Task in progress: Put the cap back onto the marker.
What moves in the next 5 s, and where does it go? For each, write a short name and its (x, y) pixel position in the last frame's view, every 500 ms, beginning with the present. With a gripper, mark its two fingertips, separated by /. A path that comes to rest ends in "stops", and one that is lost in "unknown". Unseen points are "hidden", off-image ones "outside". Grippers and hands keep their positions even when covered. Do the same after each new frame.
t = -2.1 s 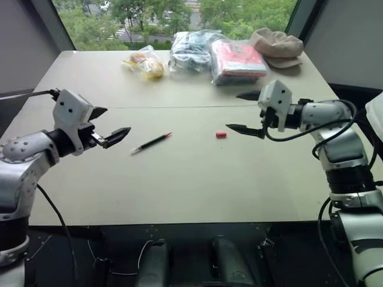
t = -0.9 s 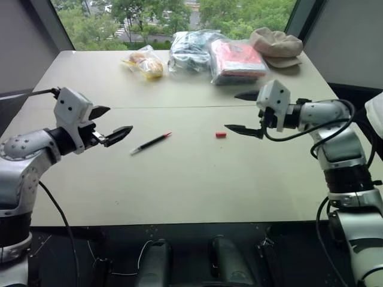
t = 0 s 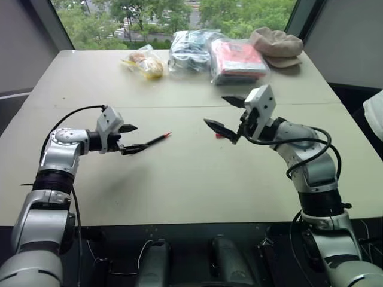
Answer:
black marker with red tip: (151, 143) (151, 143) (151, 143) (153, 145) (152, 144) (149, 141) (148, 142) (147, 143) (146, 143) (149, 145) (159, 150)
red marker cap: (221, 135) (221, 135) hidden (221, 135) (221, 135) (221, 135) (220, 135) (217, 135) (214, 136) (211, 136) (203, 138)
left gripper: (138, 128)/(149, 145) (144, 136)/(152, 155) (144, 137)/(153, 155) (149, 144)/(151, 148) (148, 144)/(150, 148) (145, 142)/(147, 145) (145, 142)/(147, 146) (143, 143)/(145, 147) (142, 144)/(144, 148) (145, 145)/(147, 149) (155, 149)/(156, 153)
right gripper: (221, 97)/(203, 119) (223, 97)/(204, 120) (225, 102)/(206, 123) (227, 100)/(208, 123) (228, 103)/(210, 124) (232, 114)/(219, 132) (224, 123)/(214, 141) (220, 128)/(214, 140) (216, 133)/(213, 139) (213, 133)/(211, 139) (203, 135)/(203, 140)

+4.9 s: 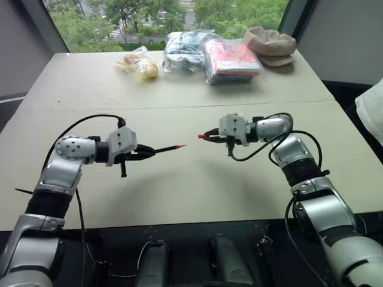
red marker cap: (203, 137) (199, 140) (197, 141) (194, 142) (192, 143) (190, 146) (189, 148) stops
right gripper: (204, 134)/(203, 139) (200, 137)/(199, 143) (197, 138)/(197, 144) (194, 139)/(195, 145) (192, 141)/(193, 146) (192, 143)/(192, 149) (191, 145)/(191, 151) (189, 144)/(190, 150) stops

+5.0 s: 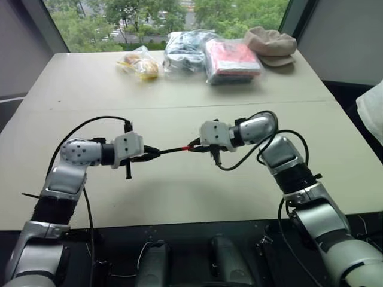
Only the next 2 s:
black marker with red tip: (164, 152) (158, 154) (116, 142) (103, 161) (105, 163)
red marker cap: (187, 148) (180, 144) (126, 120) (107, 142) (109, 146)
left gripper: (160, 151)/(161, 155) (154, 154)/(155, 158) (113, 145)/(117, 148) (100, 166)/(105, 166) (86, 163)/(118, 163)
right gripper: (187, 145)/(188, 151) (189, 130)/(191, 155) (192, 132)/(191, 160) (194, 127)/(190, 156) (197, 126)/(194, 155)

